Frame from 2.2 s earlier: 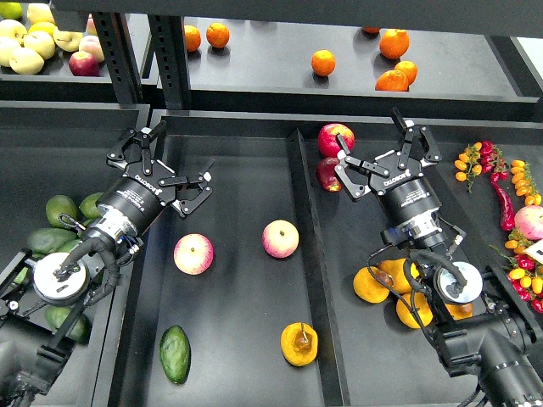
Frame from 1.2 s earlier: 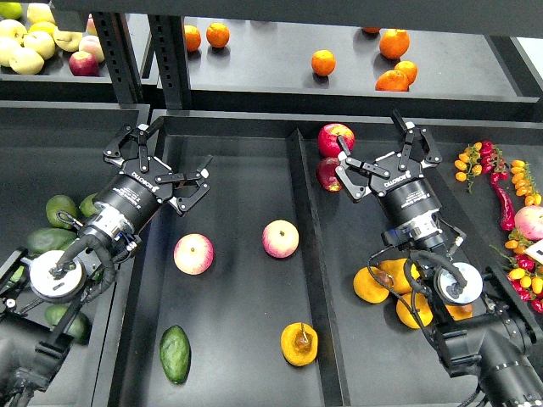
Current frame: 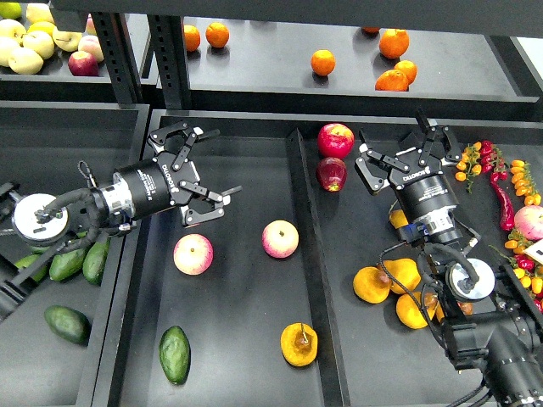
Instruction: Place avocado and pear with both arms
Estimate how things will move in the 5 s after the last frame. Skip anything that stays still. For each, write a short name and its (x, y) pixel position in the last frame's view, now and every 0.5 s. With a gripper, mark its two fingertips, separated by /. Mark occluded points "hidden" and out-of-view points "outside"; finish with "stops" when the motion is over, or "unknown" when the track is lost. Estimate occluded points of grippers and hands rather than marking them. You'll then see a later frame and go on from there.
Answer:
robot's left gripper: (220, 145)/(236, 197) (225, 245)/(204, 291) (235, 298)/(202, 335) (214, 325)/(177, 356) (234, 337)/(198, 374) (210, 341)/(170, 371) (191, 339)/(151, 366) (179, 331)/(139, 358) (179, 328)/(141, 355) (187, 329)/(149, 356) (195, 327)/(156, 353)
robot's right gripper: (417, 118)/(367, 135) (424, 114)/(374, 129) (430, 113)/(380, 127) (432, 113)/(381, 127) (435, 115)/(383, 128) (434, 119)/(383, 132) (434, 123)/(383, 136) stops

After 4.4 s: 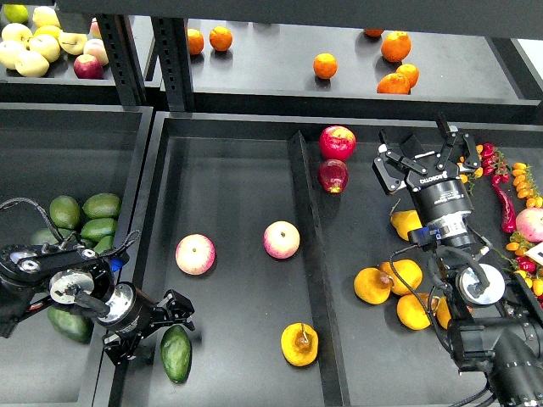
green avocado: (175, 354) (176, 354) (176, 354) (180, 352) (190, 339) (148, 301) (58, 283) (54, 288) stops
robot's left gripper: (187, 329)/(148, 356) (195, 329)/(156, 355) (190, 331)/(153, 353) (186, 340)/(168, 350) (188, 327)/(173, 335) (171, 250)/(157, 261) (66, 269)/(49, 284) (45, 259)/(5, 294) (52, 250)/(15, 287) (96, 203)/(71, 243) (139, 75)/(160, 128)
robot's right gripper: (434, 124)/(383, 137) (434, 124)/(383, 137) (434, 124)/(383, 137) (434, 124)/(383, 137) (433, 125)/(383, 138) (431, 127)/(381, 141) (429, 128)/(378, 142) (428, 129)/(378, 143) (367, 137)/(325, 167) (351, 140)/(311, 176) (355, 139)/(315, 174)

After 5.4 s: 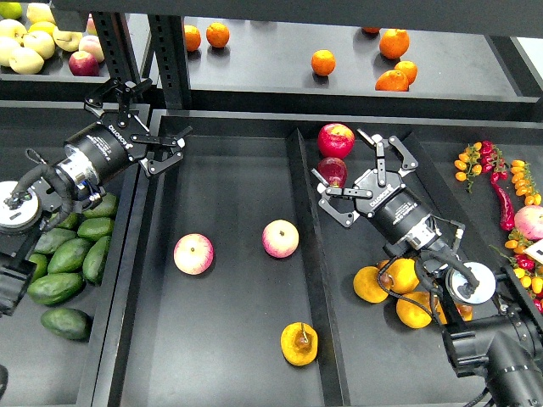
robot's left gripper: (156, 88)/(191, 132) (111, 73)/(161, 104) (119, 97)/(170, 127) (118, 120)/(168, 149) (123, 129)/(172, 158) (132, 135)/(180, 165) (134, 136)/(182, 166) stops
robot's right gripper: (357, 137)/(316, 171) (377, 128)/(332, 158) (402, 115)/(352, 140) (422, 136)/(371, 156) (419, 147)/(369, 167) (344, 145)/(322, 196) (306, 193)/(306, 247) (315, 271)/(345, 307) (299, 303)/(331, 335) (297, 312)/(328, 344) (297, 317)/(326, 346)

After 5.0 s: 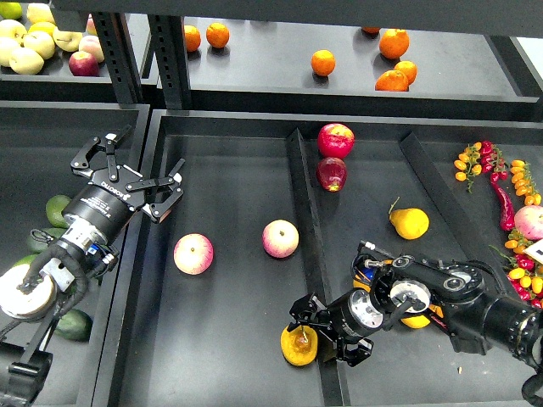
yellow pear: (299, 344) (291, 334) (280, 321) (312, 287) (357, 286) (377, 322) (378, 330) stops
robot's left gripper: (137, 132)/(185, 164) (140, 134)/(187, 165) (140, 133)/(187, 165) (140, 134)/(187, 166) (141, 135)/(187, 166) (141, 135)/(188, 167) (143, 136)/(190, 168) (143, 137)/(190, 169) (140, 143)/(187, 175) (137, 143)/(184, 174) (136, 143)/(183, 174)
robot's right gripper: (297, 317)/(327, 346) (301, 326)/(312, 338) (299, 320)/(300, 321) (310, 284)/(311, 285) (384, 275)/(384, 276) (404, 319)/(406, 324) (400, 305)/(408, 338) (423, 264)/(427, 310) (426, 178)/(406, 221) (378, 99)/(333, 125) (432, 102)/(380, 117)

